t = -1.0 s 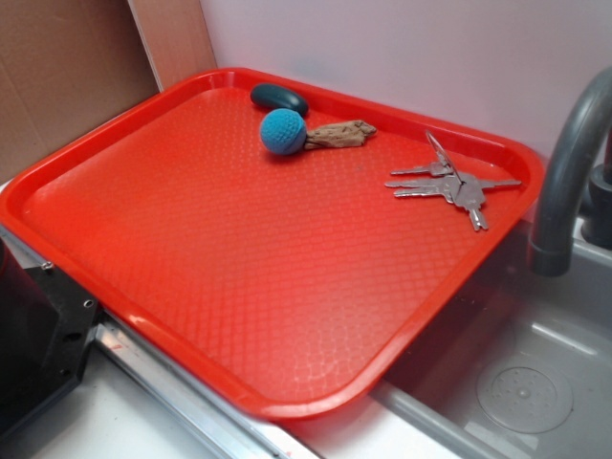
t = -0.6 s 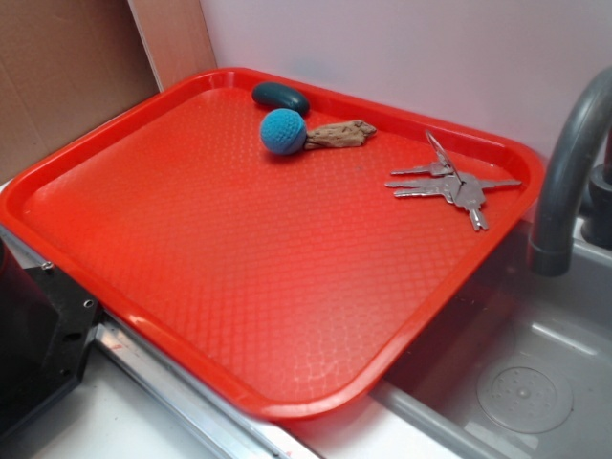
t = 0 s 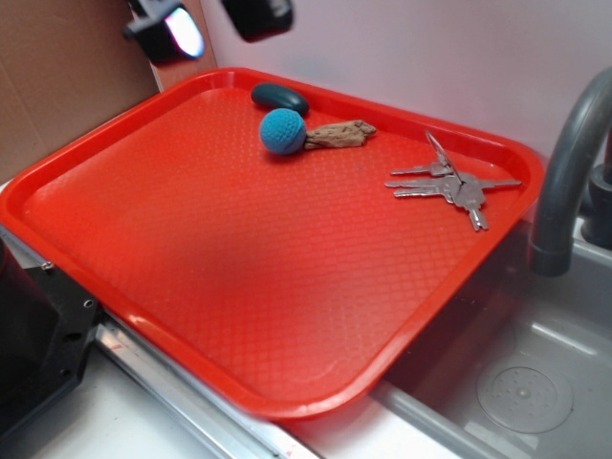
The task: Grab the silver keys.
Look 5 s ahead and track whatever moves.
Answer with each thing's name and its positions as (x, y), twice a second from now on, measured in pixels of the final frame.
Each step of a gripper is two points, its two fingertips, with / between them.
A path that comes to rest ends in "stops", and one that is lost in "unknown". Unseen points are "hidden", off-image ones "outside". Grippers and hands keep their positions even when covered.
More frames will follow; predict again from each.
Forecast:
robot's right gripper: (202, 66)/(273, 38) (199, 50)/outside (195, 50)/outside (249, 82)/(317, 32) (362, 122)/(435, 83) (405, 160)/(486, 136) (394, 172)/(475, 159) (395, 173)/(476, 165) (409, 160)/(481, 150) (429, 162)/(459, 158) (386, 128)/(408, 129)

